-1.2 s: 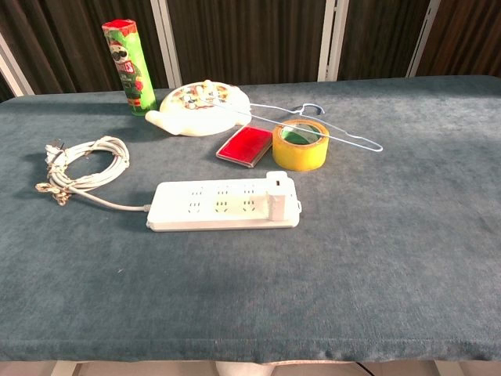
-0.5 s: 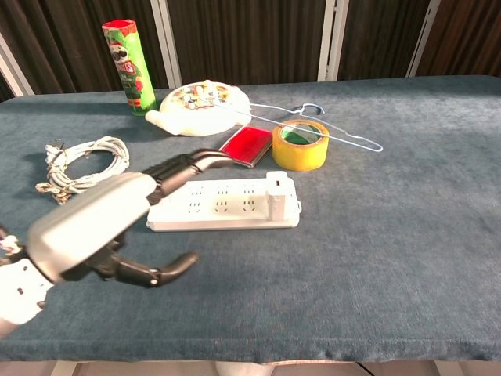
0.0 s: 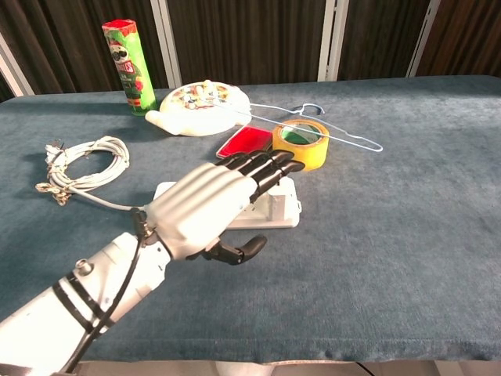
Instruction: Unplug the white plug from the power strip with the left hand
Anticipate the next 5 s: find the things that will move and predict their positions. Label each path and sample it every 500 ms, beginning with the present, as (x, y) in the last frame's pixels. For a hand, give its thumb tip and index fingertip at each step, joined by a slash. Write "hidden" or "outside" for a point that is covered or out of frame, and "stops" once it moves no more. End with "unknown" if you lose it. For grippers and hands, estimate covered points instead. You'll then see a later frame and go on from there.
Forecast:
white plug adapter: (277, 196) (277, 196) (277, 196) (277, 196) (283, 197) (293, 198) (291, 197) (291, 197) (288, 199) (283, 198) (285, 154)
left robot hand: (264, 238)/(303, 166) (282, 230)/(316, 168) (284, 224)/(313, 165) (285, 222)/(308, 180) (290, 221)/(306, 192) (297, 219)/(312, 188) (296, 218)/(310, 187) (297, 217)/(310, 187) (293, 219)/(307, 190) (289, 219)/(302, 193) (299, 176)/(307, 149)
right robot hand: outside outside outside outside outside (416, 238)/(355, 194) (380, 235)/(324, 198) (358, 243)/(304, 208) (349, 249)/(296, 215) (345, 250)/(291, 216) (353, 245)/(299, 218)

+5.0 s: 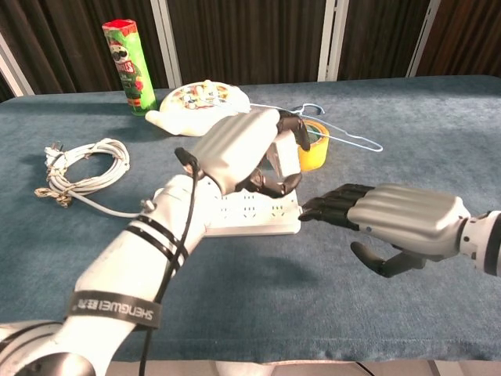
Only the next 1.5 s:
white plug adapter: (285, 154) (162, 92) (88, 150) (86, 187)
left robot hand: (299, 176)/(307, 149) (178, 114)/(187, 85) (103, 167)/(115, 128) (61, 179)/(78, 122)
right robot hand: (353, 245)/(299, 218) (444, 149)/(373, 107) (499, 134)/(447, 77) outside

